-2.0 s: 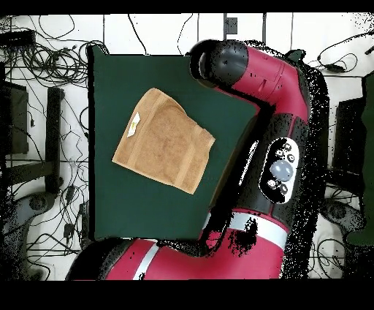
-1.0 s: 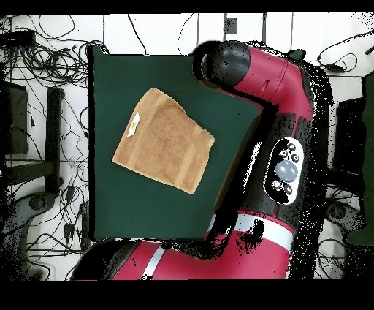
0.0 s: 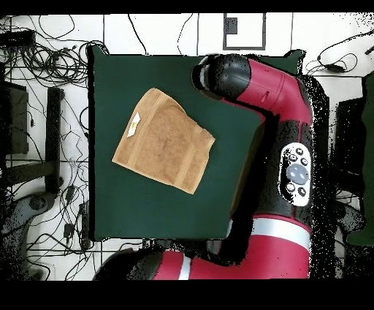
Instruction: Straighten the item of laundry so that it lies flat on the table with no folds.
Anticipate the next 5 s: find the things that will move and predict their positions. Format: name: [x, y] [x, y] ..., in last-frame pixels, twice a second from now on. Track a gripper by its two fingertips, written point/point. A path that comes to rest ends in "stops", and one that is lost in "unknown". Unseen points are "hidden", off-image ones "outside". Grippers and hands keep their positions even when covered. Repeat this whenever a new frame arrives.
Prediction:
gripper: [223, 67]/[224, 82] [232, 78]/[232, 91] [233, 84]/[234, 97] [231, 81]/[234, 94] [222, 80]/[228, 92] [220, 77]/[226, 89] [222, 78]/[228, 90] [219, 79]/[225, 91] [214, 79]/[221, 91] [213, 82]/[220, 94] [211, 89]/[218, 101]

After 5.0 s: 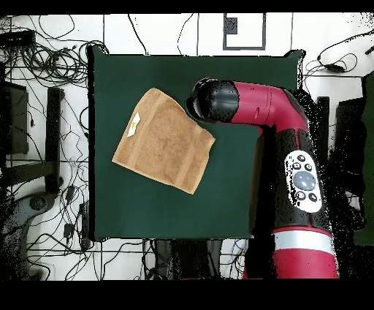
gripper: [211, 89]/[218, 101] [210, 96]/[216, 107] [214, 105]/[220, 116] [216, 114]/[222, 125] [214, 116]/[220, 126] [215, 115]/[220, 126] [215, 113]/[220, 124] [214, 112]/[220, 123] [213, 117]/[218, 127] [213, 123]/[219, 134] [216, 128]/[221, 139]

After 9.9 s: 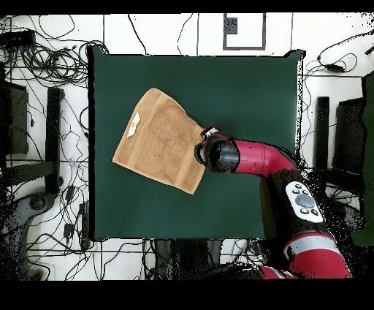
tan towel: [164, 143] [164, 143] [164, 143] [164, 143] [164, 143] [164, 144] [164, 144] [164, 144] [167, 143] [173, 143] [175, 143]
gripper: [212, 132]/[217, 141] [211, 133]/[216, 142] [210, 134]/[216, 143] [211, 135]/[216, 144] [212, 136]/[216, 143] [214, 139]/[214, 139] [213, 139]/[213, 139] [213, 139]/[213, 139] [216, 139]/[216, 139] [226, 137]/[226, 137] [226, 137]/[226, 137]

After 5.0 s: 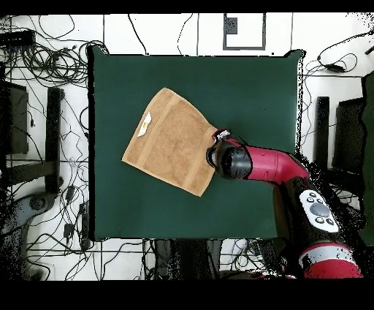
gripper: [226, 137]/[226, 137] [225, 139]/[225, 139] [224, 140]/[224, 140] [221, 135]/[227, 144] [221, 137]/[228, 146] [220, 135]/[227, 144] [228, 131]/[236, 141] [240, 119]/[247, 129] [240, 115]/[247, 125] [238, 114]/[245, 124] [232, 111]/[239, 121]

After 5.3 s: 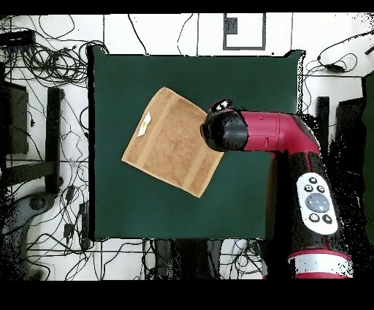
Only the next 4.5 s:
gripper: [228, 108]/[235, 118] [225, 99]/[232, 110] [227, 90]/[234, 102] [221, 91]/[227, 102] [205, 102]/[211, 112] [197, 109]/[203, 119] [198, 102]/[203, 112] [198, 95]/[203, 105] stops

